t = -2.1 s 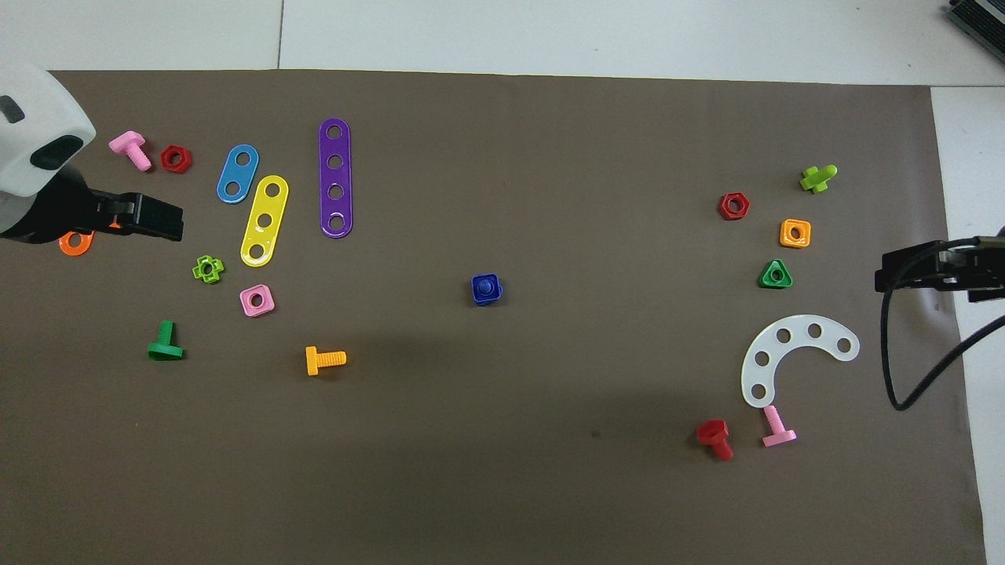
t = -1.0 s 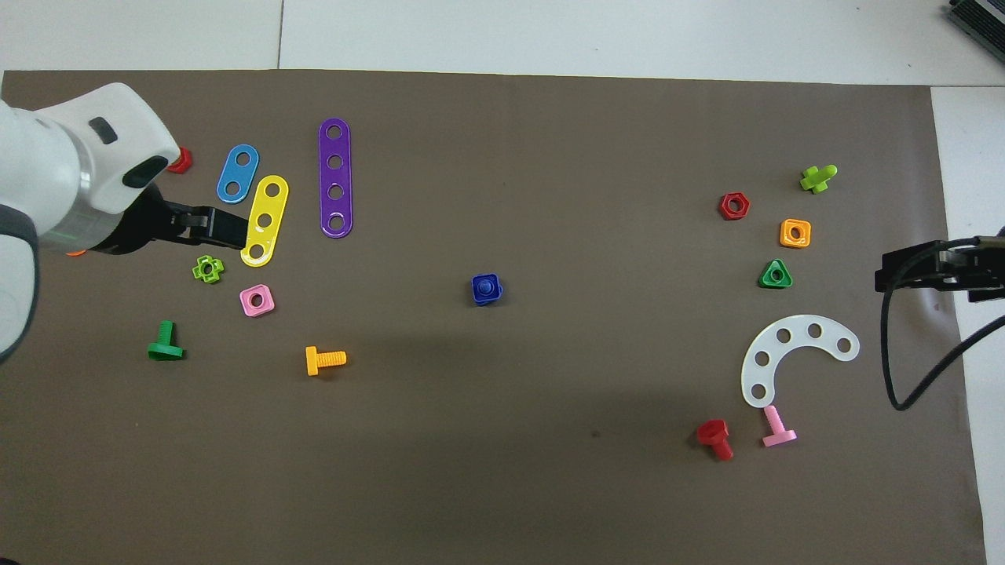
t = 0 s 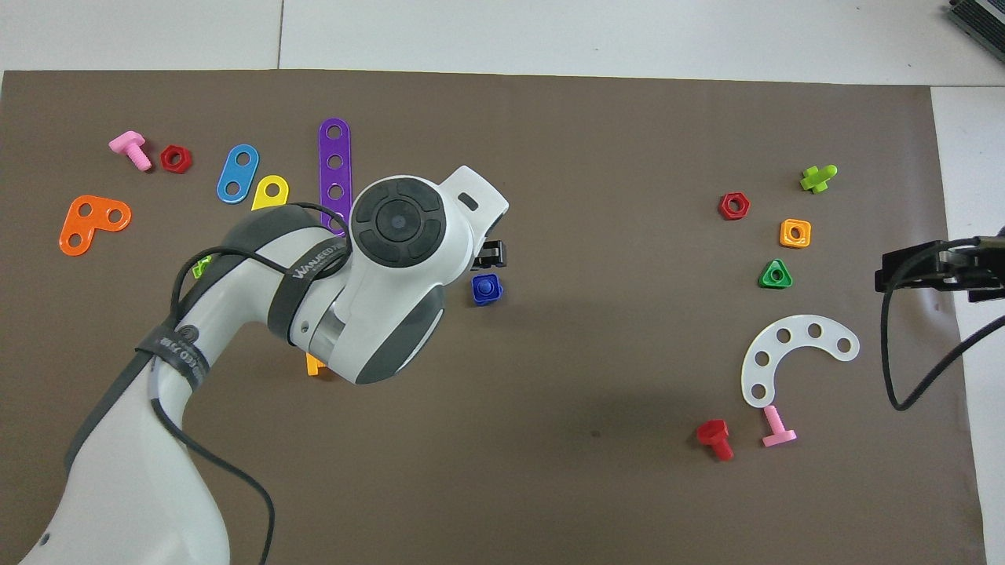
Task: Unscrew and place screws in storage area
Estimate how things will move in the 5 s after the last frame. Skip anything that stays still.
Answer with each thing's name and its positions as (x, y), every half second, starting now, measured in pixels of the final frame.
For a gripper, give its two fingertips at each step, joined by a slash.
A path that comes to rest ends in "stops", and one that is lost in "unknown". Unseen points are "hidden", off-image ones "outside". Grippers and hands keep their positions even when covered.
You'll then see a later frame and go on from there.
robot's left gripper: (485, 257)/(425, 261) (497, 259)/(445, 262) (508, 285)/(459, 285) (507, 285)/(463, 286) (505, 284)/(465, 285) (502, 284)/(465, 284) (498, 283)/(464, 284) (495, 283)/(467, 284) (494, 283)/(467, 283) (493, 277)/(466, 278) (487, 255)/(458, 257)

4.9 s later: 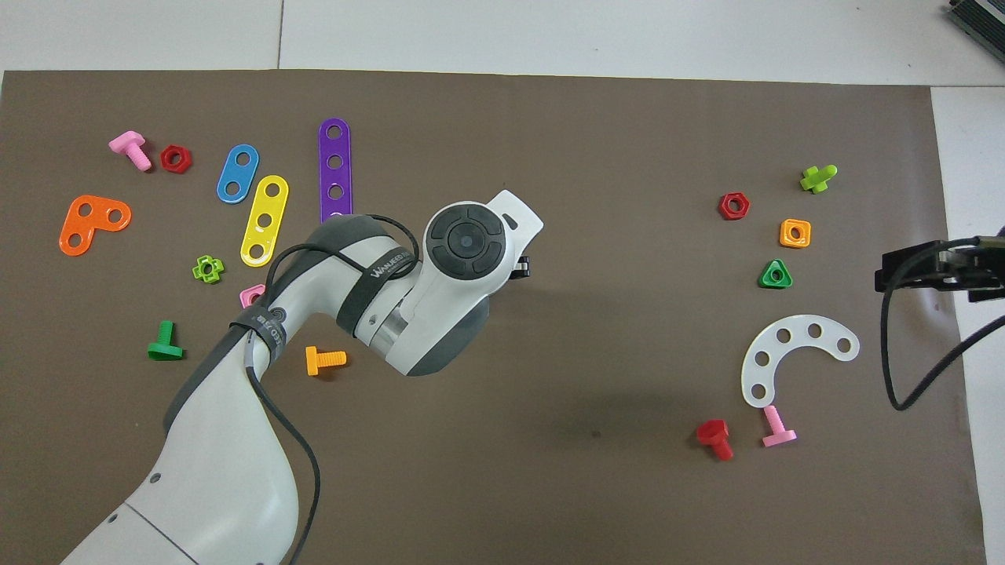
blue square nut: hidden (427, 232) (342, 232) (329, 273) stops
robot's left gripper: (492, 265)/(463, 267) (425, 224)/(396, 225) (332, 243)/(304, 237) (331, 266)/(295, 257) (290, 224)/(241, 217) (182, 204)/(119, 202) (167, 209)/(79, 205) (173, 229)/(92, 224) (179, 237)/(99, 230) (177, 238)/(97, 232) (129, 224)/(42, 221)
robot's right gripper: (971, 290)/(883, 281) (971, 290)/(883, 281) (971, 293)/(883, 284) (957, 265)/(870, 258) (886, 231)/(802, 228) (637, 241)/(563, 233) (532, 259)/(471, 254) (508, 278)/(457, 275) (502, 283)/(473, 282) stops

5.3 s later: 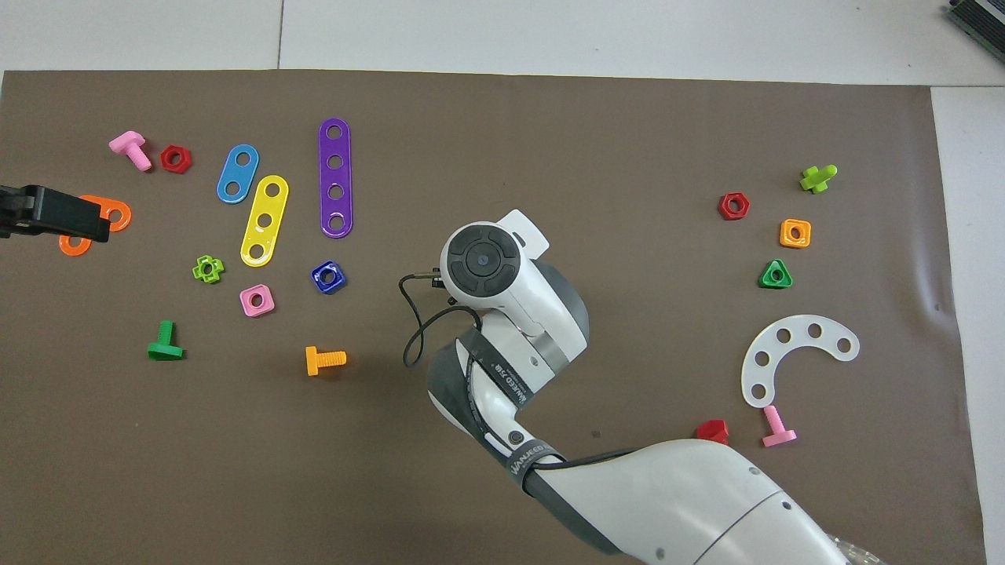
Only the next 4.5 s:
blue triangular-head screw: hidden hidden hidden (681, 221) (728, 248) (727, 264) stops
robot's left gripper: (91, 229)/outside (81, 211)/outside (95, 212)/(3, 209) (68, 209)/outside (83, 229)/outside (78, 239)/outside stops
robot's right gripper: (494, 282)/(471, 282) (489, 284)/(478, 284) (549, 237)/(536, 235) (709, 216)/(696, 215) (738, 250)/(726, 249) (738, 262)/(727, 261) (777, 238)/(724, 233) (887, 221)/(814, 208) outside/(917, 266) (995, 283)/(906, 268)

